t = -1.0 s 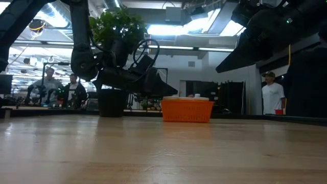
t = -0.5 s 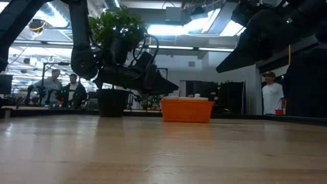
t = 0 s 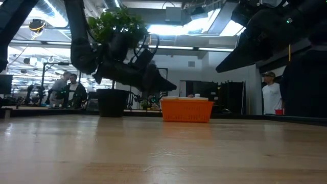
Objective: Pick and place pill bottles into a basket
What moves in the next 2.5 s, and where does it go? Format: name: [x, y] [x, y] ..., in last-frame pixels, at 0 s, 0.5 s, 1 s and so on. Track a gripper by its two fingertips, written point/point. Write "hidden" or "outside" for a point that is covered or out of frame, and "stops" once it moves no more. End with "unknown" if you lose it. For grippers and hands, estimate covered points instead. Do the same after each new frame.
robot's left gripper: [173, 90]/[177, 89] [161, 53]/[161, 52] [132, 14]/[132, 14] [92, 26]/[92, 26] [80, 30]/[80, 30] unknown
robot's right gripper: [218, 71]/[218, 71] [218, 35]/[218, 35] [237, 10]/[237, 10] [236, 12]/[236, 12] outside unknown

